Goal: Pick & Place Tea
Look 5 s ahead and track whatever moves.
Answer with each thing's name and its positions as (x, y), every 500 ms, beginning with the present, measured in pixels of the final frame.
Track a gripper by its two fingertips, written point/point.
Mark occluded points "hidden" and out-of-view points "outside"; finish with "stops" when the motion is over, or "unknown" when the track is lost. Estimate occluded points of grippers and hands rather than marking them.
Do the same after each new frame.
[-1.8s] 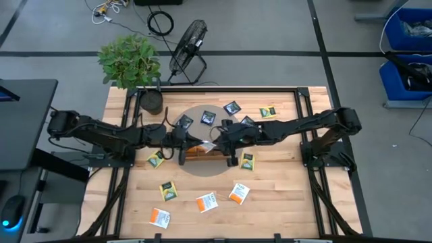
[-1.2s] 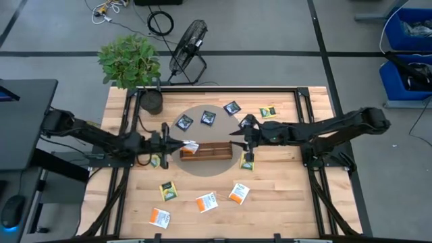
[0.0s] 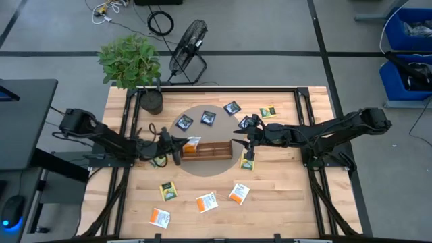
robot's left gripper: (189, 139)/(189, 139) (189, 139)/(189, 139) (189, 140)/(189, 141) (188, 140)/(190, 143) (188, 137)/(191, 143) (189, 141)/(191, 148) (185, 148)/(186, 155) stops
robot's right gripper: (232, 139)/(233, 132) (232, 139)/(233, 132) (232, 139)/(233, 132) (233, 140)/(234, 133) (233, 140)/(234, 133) (233, 143)/(234, 136) (233, 143)/(234, 136) (240, 169)/(238, 162) (242, 184)/(240, 177) stops

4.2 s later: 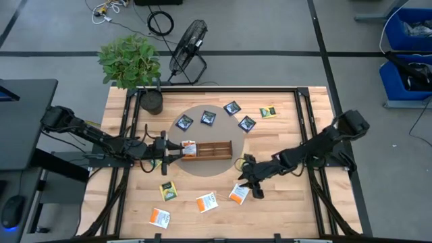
white and orange tea bag: (239, 194) (239, 191) (239, 189) (238, 188) (238, 186) (238, 185) (239, 184) (239, 183) (239, 182) (237, 177) (235, 168)
robot's right gripper: (240, 187)/(239, 180) (240, 187)/(239, 180) (239, 181)/(238, 176) (236, 183)/(235, 177) (238, 183)/(237, 176) (238, 178)/(238, 178) (241, 184)/(241, 180) (245, 184)/(247, 175) (244, 181)/(246, 174) (244, 175)/(244, 175) (245, 168)/(245, 168)

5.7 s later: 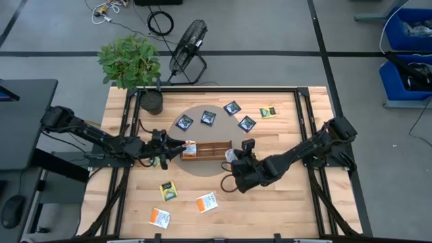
white and orange tea bag: (232, 157) (226, 153) (221, 150) (219, 147) (216, 148) (211, 151) (202, 155) (193, 155) (189, 150) stops
robot's left gripper: (186, 142)/(186, 148) (197, 136)/(198, 142) (210, 141)/(211, 147) (210, 142)/(211, 148) (210, 142)/(211, 147) (209, 145)/(209, 146) (201, 151)/(201, 151) (192, 153)/(192, 153) (186, 146)/(186, 146) stops
robot's right gripper: (234, 150)/(234, 150) (226, 141)/(226, 141) (223, 141)/(223, 141) (221, 138)/(221, 138) (217, 140)/(217, 140) (218, 145)/(217, 144) (225, 154)/(225, 147) (229, 156)/(230, 149) stops

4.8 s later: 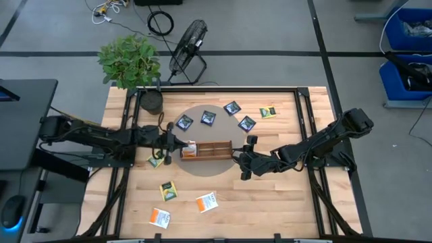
white and orange tea bag: (207, 202) (207, 202) (207, 202) (207, 202) (207, 202) (207, 202) (207, 202) (206, 202) (206, 201) (209, 195) (210, 185)
robot's left gripper: (188, 146)/(188, 146) (188, 142)/(188, 143) (189, 144)/(190, 149) (189, 150)/(188, 156) (188, 155)/(187, 161) stops
robot's right gripper: (231, 156)/(232, 149) (231, 156)/(232, 149) (232, 156)/(233, 149) (230, 167)/(230, 160) (223, 186)/(222, 179) (215, 195)/(214, 187) (212, 197)/(212, 187) (212, 200)/(211, 190) (212, 199)/(212, 192) (218, 191)/(218, 191) (217, 180)/(217, 180)

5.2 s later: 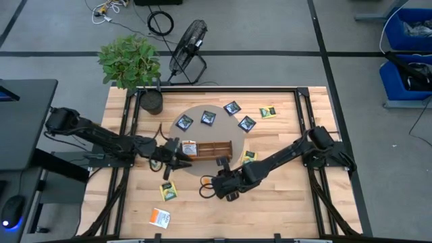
white and orange tea bag: (211, 182) (211, 180) (210, 178) (209, 175) (208, 173) (201, 168) (199, 170) (201, 166) (204, 162) (207, 160) (210, 160)
robot's left gripper: (193, 162)/(192, 166) (204, 171)/(203, 176) (207, 171)/(206, 179) (205, 174)/(205, 176) (205, 174)/(205, 174) (194, 169)/(194, 169) (193, 170)/(193, 170) (197, 162)/(197, 162) (198, 160)/(198, 160) (199, 162)/(198, 167) (204, 152)/(204, 160)
robot's right gripper: (217, 175)/(217, 175) (217, 172)/(217, 172) (215, 173)/(215, 173) (214, 173)/(214, 173) (219, 182)/(218, 177) (219, 178)/(219, 170) (214, 171)/(214, 162) (212, 171)/(211, 163) (210, 162)/(210, 160) (214, 161)/(214, 161) (216, 161)/(216, 161)

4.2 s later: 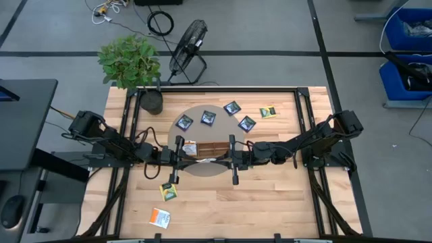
white and orange tea bag: (205, 160) (208, 160) (211, 160) (214, 160) (209, 160) (203, 161) (198, 161) (190, 149) stops
robot's left gripper: (199, 160)/(199, 162) (200, 158)/(200, 164) (207, 158)/(207, 167) (208, 154)/(208, 162) (208, 154)/(208, 155) (208, 157)/(208, 157) (194, 159)/(194, 159) (185, 146)/(185, 146) (184, 147)/(184, 147) (183, 147)/(183, 147) (183, 151)/(183, 151)
robot's right gripper: (211, 161)/(211, 161) (217, 160)/(217, 160) (217, 159)/(217, 159) (217, 160)/(217, 160) (217, 160)/(217, 160) (217, 163)/(217, 159) (224, 162)/(224, 155) (232, 157)/(233, 150) stops

